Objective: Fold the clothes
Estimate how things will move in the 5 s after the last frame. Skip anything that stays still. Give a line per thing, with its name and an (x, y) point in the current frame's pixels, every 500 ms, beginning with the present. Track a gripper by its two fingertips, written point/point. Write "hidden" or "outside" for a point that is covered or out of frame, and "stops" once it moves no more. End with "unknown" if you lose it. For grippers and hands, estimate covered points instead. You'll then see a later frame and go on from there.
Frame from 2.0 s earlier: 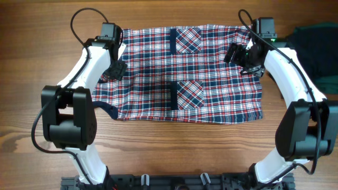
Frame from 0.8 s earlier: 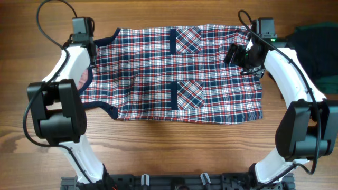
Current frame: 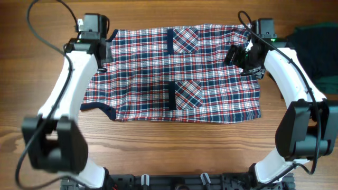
plaid sleeveless dress: (171, 74) (171, 74) (171, 74) (171, 74) (170, 75) (165, 77) stops
robot's left gripper: (73, 58)/(101, 55) (86, 109)/(107, 95) (79, 105)/(95, 94) (106, 91)/(106, 91) (102, 98)/(102, 98) (93, 102)/(93, 102) (87, 104)/(87, 104) (83, 98)/(83, 98) (101, 59)/(101, 59) (121, 49)/(121, 49) (123, 53)/(123, 53)
robot's right gripper: (226, 62)/(248, 72) (226, 67)/(249, 77) (218, 62)/(238, 69) (228, 68)/(229, 68) (230, 82)/(230, 82) (233, 96)/(233, 96) (241, 101)/(242, 101) (247, 95)/(253, 99) (227, 42)/(230, 43) (219, 36)/(220, 36) (226, 40)/(227, 40)

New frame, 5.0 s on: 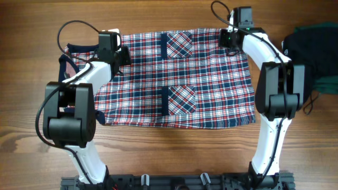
robot's left gripper: (123, 53)/(123, 53) (120, 56)/(120, 56) (106, 51)/(126, 49) (88, 27)/(109, 26) (91, 27)/(112, 26) (96, 31)/(115, 30) (98, 34)/(116, 33) (103, 36)/(116, 36) (111, 37)/(112, 37) (111, 39)/(111, 39) (109, 40)/(109, 40)
robot's right gripper: (225, 40)/(226, 40) (238, 39)/(241, 39) (234, 15)/(258, 17) (242, 16)/(265, 20) (237, 13)/(259, 16) (232, 19)/(253, 23) (228, 26)/(248, 29) (228, 27)/(247, 31) (236, 30)/(237, 30) (237, 32)/(237, 32) (239, 31)/(239, 31)

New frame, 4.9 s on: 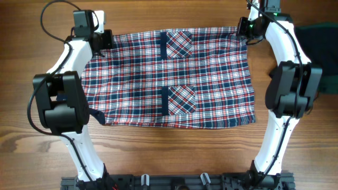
plaid sleeveless dress: (163, 79) (163, 81) (163, 86) (162, 92) (161, 97) stops
robot's left gripper: (109, 38)/(109, 38) (107, 43)/(107, 43) (108, 54)/(108, 54) (108, 67)/(108, 67) (106, 79)/(106, 79) (105, 84)/(105, 84) (102, 97)/(108, 95) (102, 94)/(108, 92) (136, 102)/(136, 102) (138, 108)/(138, 108) (132, 115)/(132, 115)
robot's right gripper: (239, 32)/(239, 32) (241, 37)/(241, 37) (250, 42)/(250, 42) (250, 58)/(251, 58) (257, 66)/(258, 66) (249, 89)/(250, 89) (251, 94)/(255, 95) (247, 86)/(266, 93) (226, 83)/(226, 83) (222, 89)/(222, 89) (228, 101)/(228, 101)

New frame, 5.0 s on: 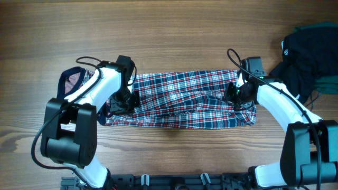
plaid sleeveless dress: (161, 99) (160, 99) (160, 99) (160, 99) (160, 100) (160, 101) (160, 101) (160, 101) (159, 101) (156, 101) (153, 102)
robot's left gripper: (132, 115)/(132, 115) (142, 88)/(142, 88) (197, 85)/(197, 85) (186, 107)/(186, 107) (150, 110)/(150, 110) (124, 111)/(143, 106) (112, 115)/(130, 104) (116, 125)/(130, 111) (117, 121)/(127, 111) (118, 116)/(118, 116) (109, 117)/(109, 117)
robot's right gripper: (228, 101)/(228, 101) (235, 107)/(236, 107) (232, 105)/(232, 105) (232, 104)/(232, 105) (240, 104)/(240, 104) (236, 100)/(245, 107) (234, 95)/(246, 102) (233, 94)/(244, 102) (232, 95)/(243, 102) (233, 97)/(243, 102) (236, 98)/(241, 101)

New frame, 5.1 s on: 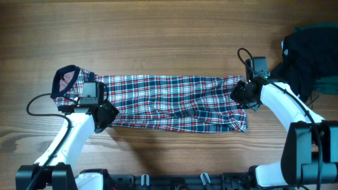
plaid sleeveless dress: (153, 102) (153, 102) (153, 102) (153, 102) (153, 102) (153, 102) (153, 102) (153, 102) (160, 103) (164, 104) (164, 104)
robot's left gripper: (109, 117)/(109, 117) (110, 117)/(110, 117) (110, 117)/(110, 117) (110, 117)/(110, 117) (110, 117)/(110, 117) (110, 118)/(110, 118) (110, 118)/(110, 118) (107, 120)/(107, 120) (102, 117)/(102, 117) (99, 118)/(101, 116) (121, 100)/(122, 99)
robot's right gripper: (239, 100)/(239, 100) (222, 103)/(233, 110) (212, 103)/(228, 117) (213, 109)/(229, 127) (213, 108)/(225, 123) (221, 113)/(234, 128) (223, 111)/(232, 121) (241, 115)/(241, 115) (246, 121)/(247, 121) (248, 113)/(266, 131) (235, 83)/(252, 91)

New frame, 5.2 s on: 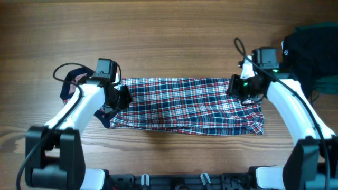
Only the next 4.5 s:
robot's left gripper: (128, 105)/(128, 105) (129, 109)/(129, 109) (114, 107)/(114, 107) (111, 105)/(115, 102) (76, 114)/(90, 100) (81, 94)/(93, 84) (78, 85)/(95, 80) (85, 85)/(101, 80) (93, 83)/(93, 83) (82, 88)/(82, 88)
robot's right gripper: (228, 92)/(228, 92) (222, 96)/(222, 96) (231, 83)/(231, 83) (250, 77)/(257, 81) (246, 74)/(270, 84) (234, 64)/(255, 73) (233, 63)/(254, 72) (233, 63)/(254, 71) (233, 64)/(254, 73) (233, 65)/(254, 74)

